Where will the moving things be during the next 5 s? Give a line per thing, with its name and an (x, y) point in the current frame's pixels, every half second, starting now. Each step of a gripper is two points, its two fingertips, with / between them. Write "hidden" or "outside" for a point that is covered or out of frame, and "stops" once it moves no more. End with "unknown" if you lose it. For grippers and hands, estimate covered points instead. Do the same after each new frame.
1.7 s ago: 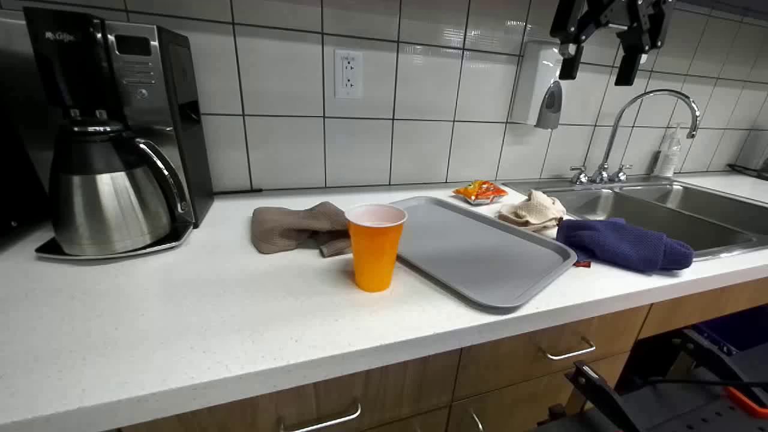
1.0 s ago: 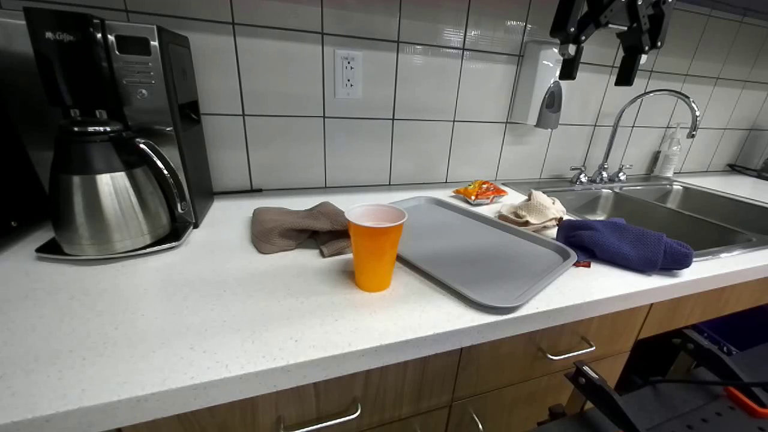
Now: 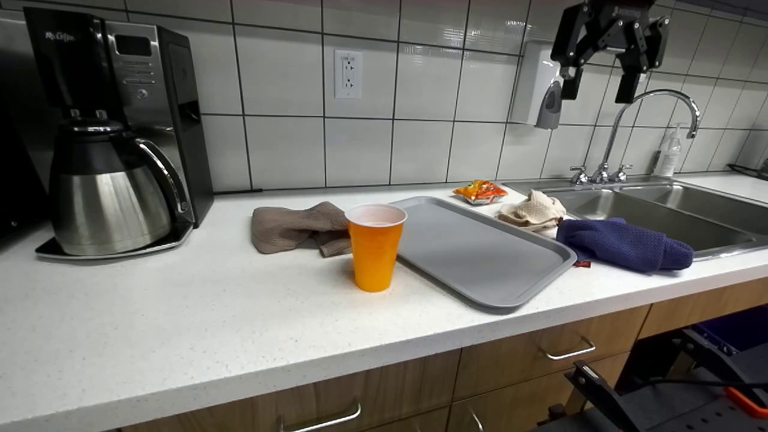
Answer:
gripper: (619, 103)/(571, 100) (640, 126)/(595, 129) (654, 144)/(618, 149) (670, 157)/(648, 162) (687, 170)/(685, 174) (677, 189)/(686, 197) (661, 212)/(673, 224) (646, 225)/(657, 239) (632, 232)/(639, 246) stops

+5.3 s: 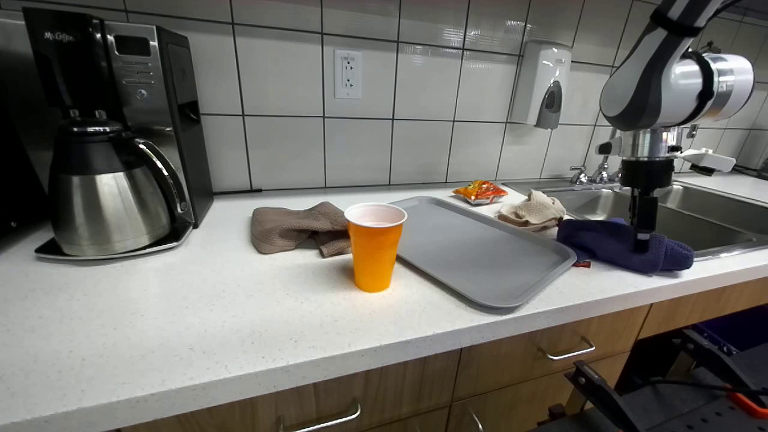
navy blue towel: (623, 245) (624, 246) (627, 245) (630, 243) (630, 233) (628, 215) (618, 197) (598, 182) (580, 170) (571, 163) (560, 162)
gripper: (635, 238)/(643, 251) (640, 249)/(651, 262) (646, 254)/(652, 263) (649, 258)/(650, 259) (661, 237)/(662, 239) (658, 210)/(659, 212) (642, 188)/(643, 190) (619, 165)/(619, 167) (600, 151)/(601, 153) (589, 141)/(590, 143) (583, 140)/(584, 142)

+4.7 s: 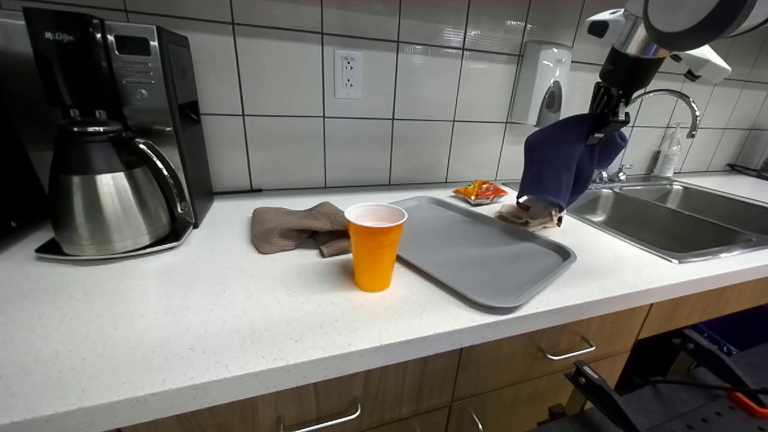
navy blue towel: (569, 162) (552, 162) (535, 169) (517, 176) (517, 182) (514, 192) (509, 203) (504, 215) (499, 225) (492, 235) (496, 240)
gripper: (588, 141)/(589, 143) (574, 140)/(574, 143) (543, 151)/(543, 153) (538, 157)/(538, 159) (539, 164)/(540, 166) (537, 170)/(538, 172) (537, 183)/(538, 185) (527, 196)/(528, 198) (514, 210)/(514, 211) (514, 223)/(515, 224) (520, 233)/(523, 236)

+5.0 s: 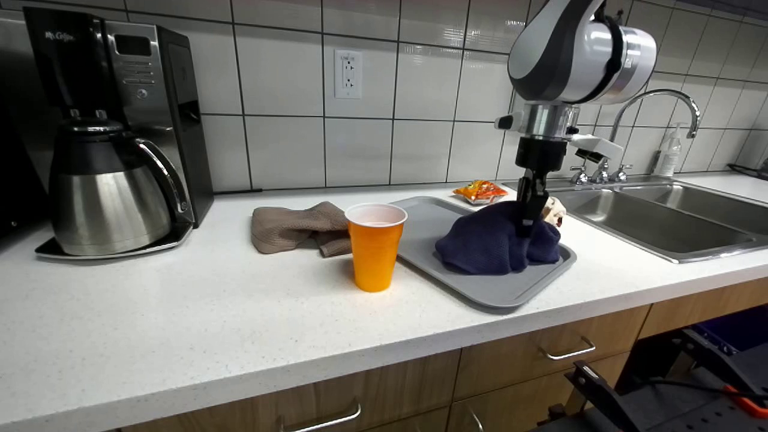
gripper: (520, 233)/(523, 236) (525, 219)/(537, 233) (526, 195)/(539, 213) (544, 190)/(548, 205) (567, 182)/(561, 194) (566, 177)/(550, 183) (561, 180)/(542, 186) (561, 180)/(541, 186) (559, 178)/(537, 183) (560, 177)/(533, 182) (560, 183)/(531, 187)

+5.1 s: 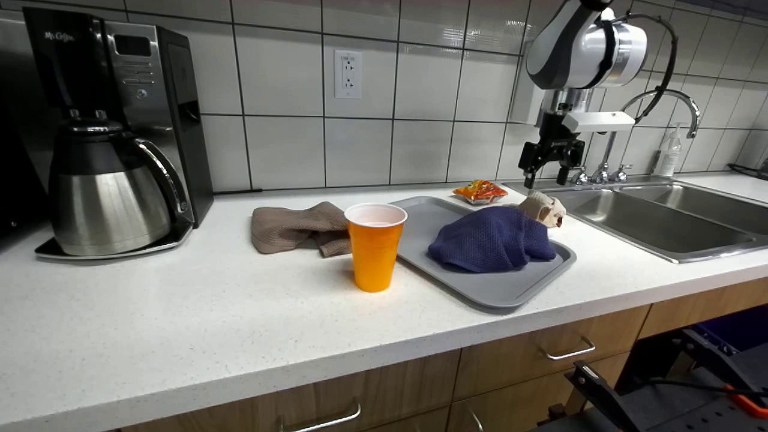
cream towel: (534, 212) (534, 212) (534, 212) (534, 212) (535, 212) (536, 212) (539, 208) (545, 200) (550, 187) (547, 173) (536, 165)
gripper: (559, 184)/(531, 188) (556, 193)/(526, 196) (557, 199)/(526, 204) (557, 207)/(527, 212) (550, 210)/(531, 214) (542, 213)/(539, 214) (545, 208)/(542, 209) (550, 191)/(547, 191) (555, 169)/(552, 170) (553, 151)/(550, 152) (541, 142)/(539, 143)

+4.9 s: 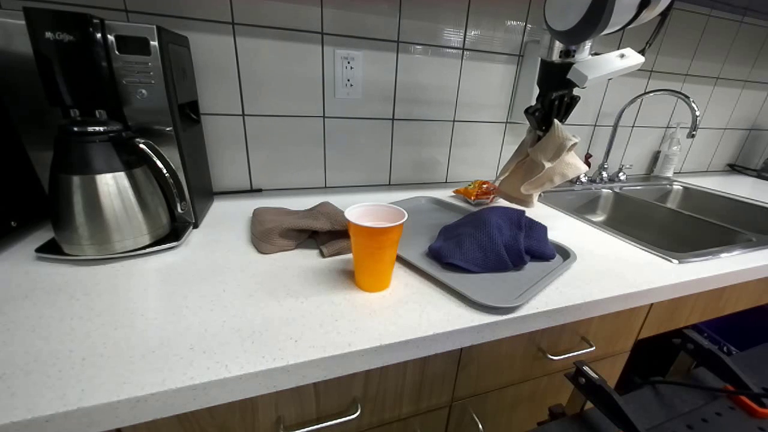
cream towel: (541, 164) (522, 165) (503, 165) (489, 170) (483, 181) (479, 194) (479, 205) (476, 208) stops
gripper: (546, 143)/(543, 144) (527, 141)/(524, 142) (509, 141)/(506, 142) (491, 143)/(488, 145) (479, 152)/(477, 154) (482, 175)/(480, 177) (481, 196)/(479, 197) (473, 201)/(470, 203) (471, 190)/(458, 202) (473, 178)/(456, 195) (469, 167)/(453, 183)

